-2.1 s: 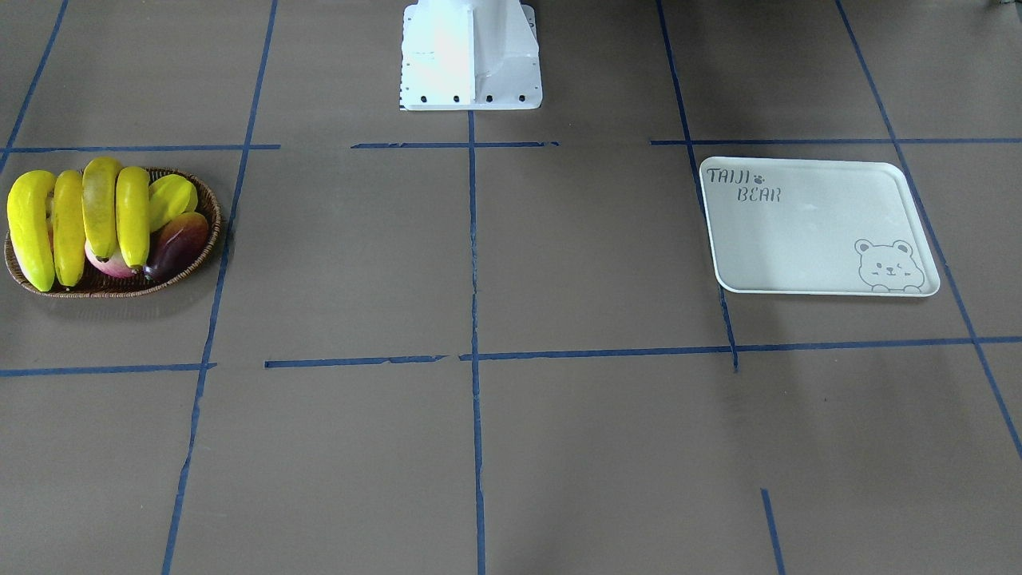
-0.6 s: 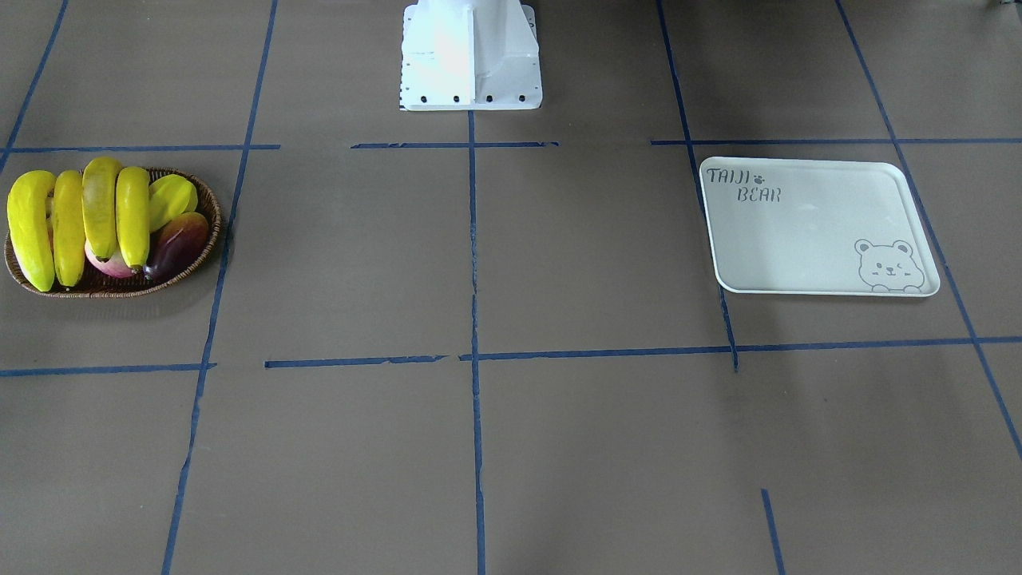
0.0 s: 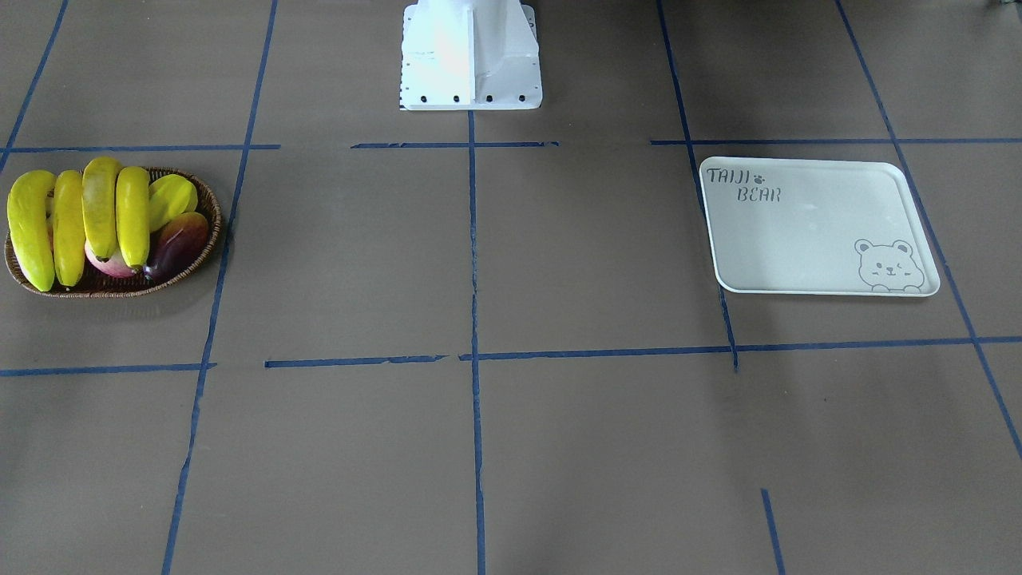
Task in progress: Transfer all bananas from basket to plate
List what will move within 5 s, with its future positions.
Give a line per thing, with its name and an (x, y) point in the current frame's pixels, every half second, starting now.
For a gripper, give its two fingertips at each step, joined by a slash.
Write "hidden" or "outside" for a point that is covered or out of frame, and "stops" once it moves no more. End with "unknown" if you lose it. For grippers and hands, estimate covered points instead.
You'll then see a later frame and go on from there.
large bright yellow banana: (30, 225) (30, 225) (30, 225) (30, 225) (25, 210) (19, 192) (18, 177) (100, 198) (217, 203) (394, 180) (452, 174)
robot's left gripper: outside outside outside outside outside outside outside outside (991, 251)/(942, 254) (811, 262)/(777, 273) (670, 247)/(661, 267)
robot's right gripper: outside outside (16, 252)/outside (45, 246)/outside (50, 248)/(15, 254) (48, 238)/(28, 243) (26, 207)/(8, 213) (51, 213)/(34, 220) (264, 251)/(241, 256) (449, 207)/(428, 215) (460, 196)/(440, 205)

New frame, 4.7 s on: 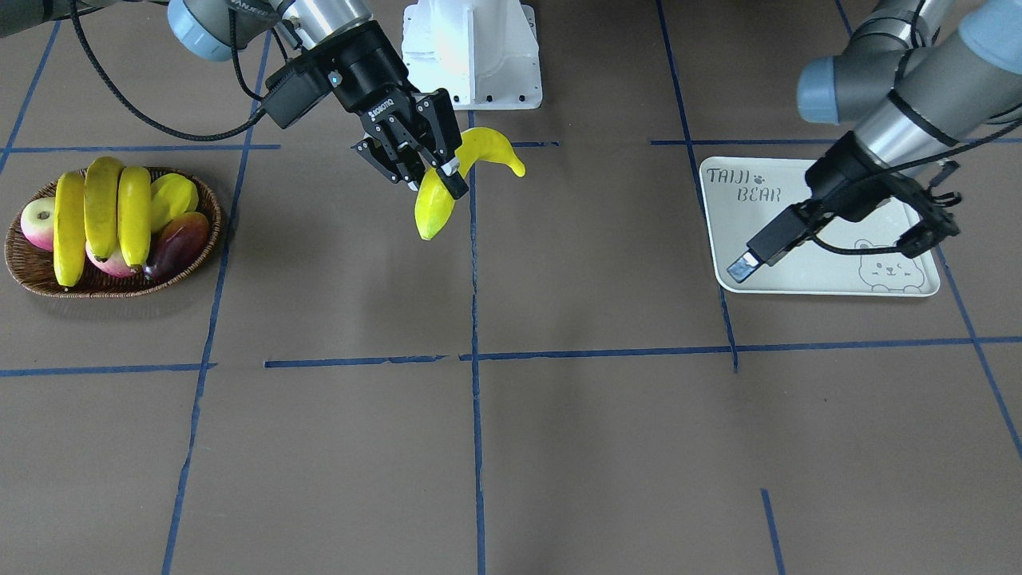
large bright yellow banana: (453, 172) (452, 174) (450, 176) (451, 176) (456, 174) (459, 170) (464, 166) (541, 187) (617, 208) (728, 206) (849, 198)
robot's left gripper: (762, 261)/(734, 276) (634, 229)/(635, 253) (562, 194)/(577, 224) (508, 167)/(517, 196) (501, 159)/(509, 187) (499, 157)/(505, 183) (495, 149)/(500, 165) (524, 173)/(532, 190) (644, 206)/(646, 223) (771, 193)/(761, 201) (908, 204)/(890, 207)
robot's right gripper: (460, 198)/(440, 207) (455, 199)/(436, 208) (443, 206)/(425, 214) (442, 208)/(425, 216) (449, 206)/(431, 214) (458, 198)/(440, 206) (465, 187)/(431, 203) (465, 148)/(418, 176) (399, 133)/(344, 160) (316, 183)/(246, 196) (257, 213)/(177, 220)

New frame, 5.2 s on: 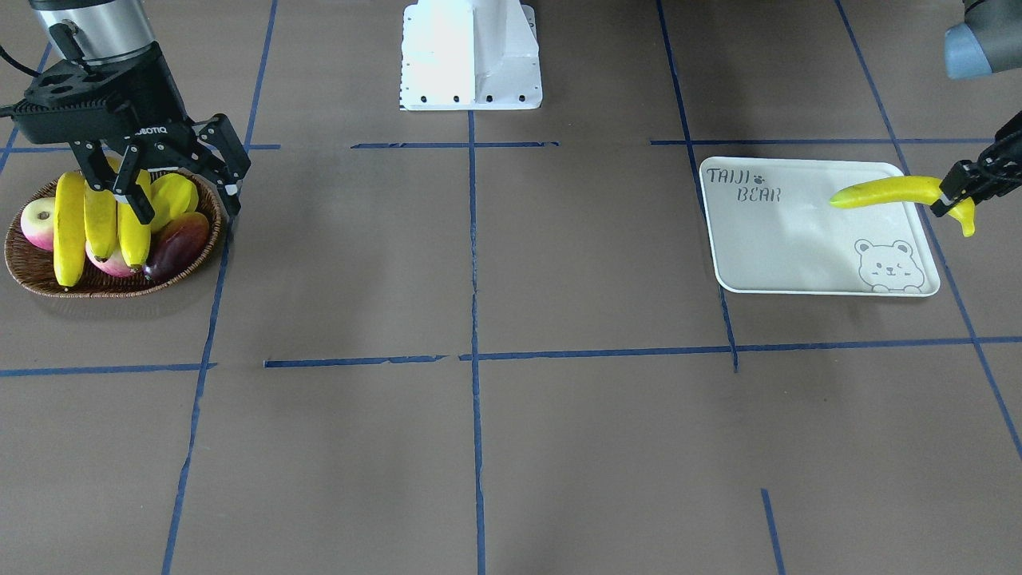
robot's left gripper: (952, 212)/(933, 214) (963, 219)/(945, 220) (930, 221)/(911, 221) (934, 224)/(898, 223) (922, 237)/(880, 235) (912, 243)/(867, 245) (900, 236)/(850, 240) (893, 233)/(843, 238) (893, 227)/(842, 231) stops
robot's right gripper: (234, 214)/(154, 221) (219, 219)/(139, 225) (217, 220)/(137, 225) (216, 220)/(137, 226) (179, 230)/(99, 237) (137, 238)/(58, 247) (99, 235)/(27, 244) (82, 251)/(15, 263) (100, 236)/(39, 249) (124, 225)/(67, 239) (126, 221)/(76, 233)

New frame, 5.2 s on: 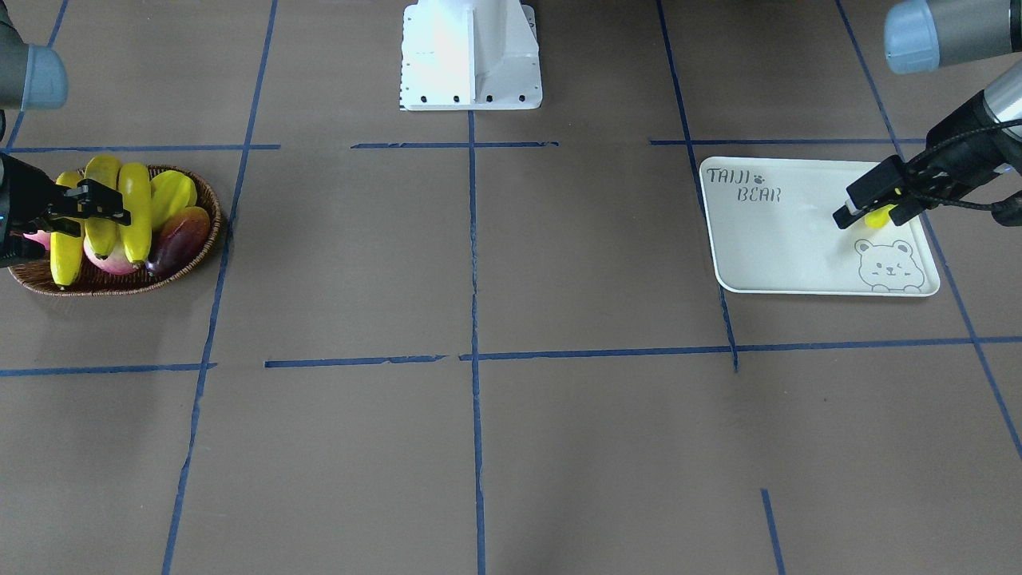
darker yellow banana with brown tip: (101, 201) (104, 197) (107, 193) (132, 187) (159, 182) (261, 208) (360, 232) (395, 220) (430, 207) (449, 199) (464, 193)
robot's left gripper: (891, 220)/(840, 222) (890, 220)/(839, 222) (888, 216)/(837, 219) (886, 214)/(835, 217) (841, 215)/(790, 223) (782, 214)/(736, 232) (711, 205)/(672, 231) (630, 208)/(610, 239) (576, 195)/(577, 236) (548, 199)/(556, 248) (520, 181)/(523, 230)
robot's right gripper: (127, 219)/(79, 230) (126, 220)/(99, 227) (125, 215)/(100, 222) (107, 200)/(83, 209) (165, 206)/(139, 214) (245, 226)/(214, 235) (354, 245)/(326, 254) (399, 214)/(373, 224) (415, 202)/(390, 212) (431, 192)/(405, 204) (451, 182)/(422, 195)

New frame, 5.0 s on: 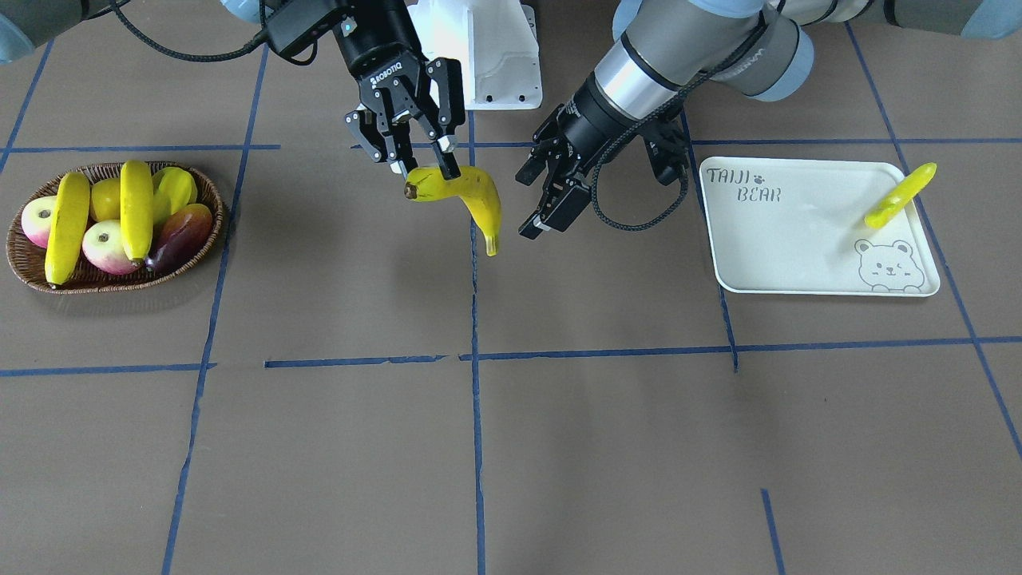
darker yellow banana with brown tip: (463, 193) (471, 188) (479, 182) (486, 176) (490, 175) (532, 182) (616, 196) (693, 205) (765, 209) (823, 214) (831, 221)
robot's left gripper: (523, 183)/(527, 232) (495, 166)/(496, 215) (488, 162)/(487, 210) (483, 174)/(482, 205) (483, 181)/(483, 202) (508, 202)/(509, 223) (614, 221)/(610, 241) (693, 218)/(683, 231) (774, 233)/(761, 242) (844, 236)/(827, 245) (853, 241)/(835, 250)
robot's right gripper: (449, 183)/(420, 196) (461, 175)/(431, 189) (466, 170)/(437, 184) (476, 160)/(445, 177) (493, 137)/(434, 170) (484, 106)/(419, 148) (457, 83)/(393, 128) (406, 121)/(335, 151) (330, 160)/(252, 175) (308, 170)/(230, 181) (304, 176)/(227, 185)

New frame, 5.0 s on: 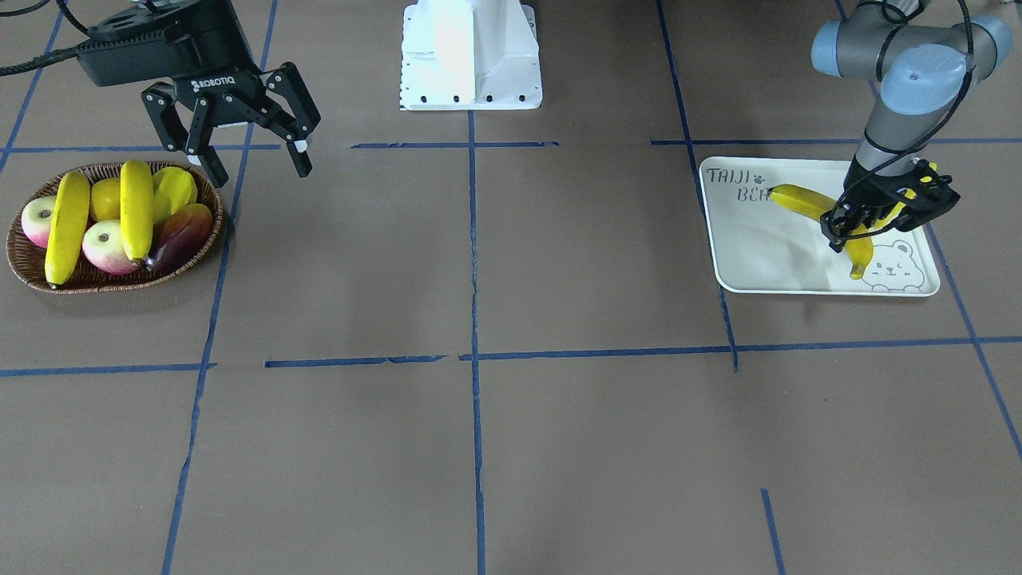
darker yellow banana with brown tip: (830, 220) (842, 223) (853, 225) (860, 228) (863, 232) stops
slim yellow banana: (136, 211) (136, 211) (136, 211) (136, 211) (136, 211) (136, 211) (136, 211) (136, 211) (136, 211) (134, 203) (131, 187)
robot's left gripper: (852, 240)/(834, 249) (867, 246)/(848, 255) (875, 248)/(855, 256) (889, 250)/(868, 257) (905, 241)/(855, 257) (900, 220)/(843, 238) (875, 216)/(817, 234) (866, 214)/(808, 232) (862, 213)/(804, 230) (854, 210)/(796, 227) (853, 208)/(795, 225)
robot's right gripper: (304, 176)/(227, 185) (306, 175)/(229, 185) (309, 172)/(233, 182) (311, 170)/(235, 181) (296, 170)/(220, 180) (219, 192)/(140, 200) (151, 219)/(75, 223) (152, 244)/(83, 242) (168, 238)/(102, 236) (166, 230)/(109, 227) (148, 204)/(119, 201)

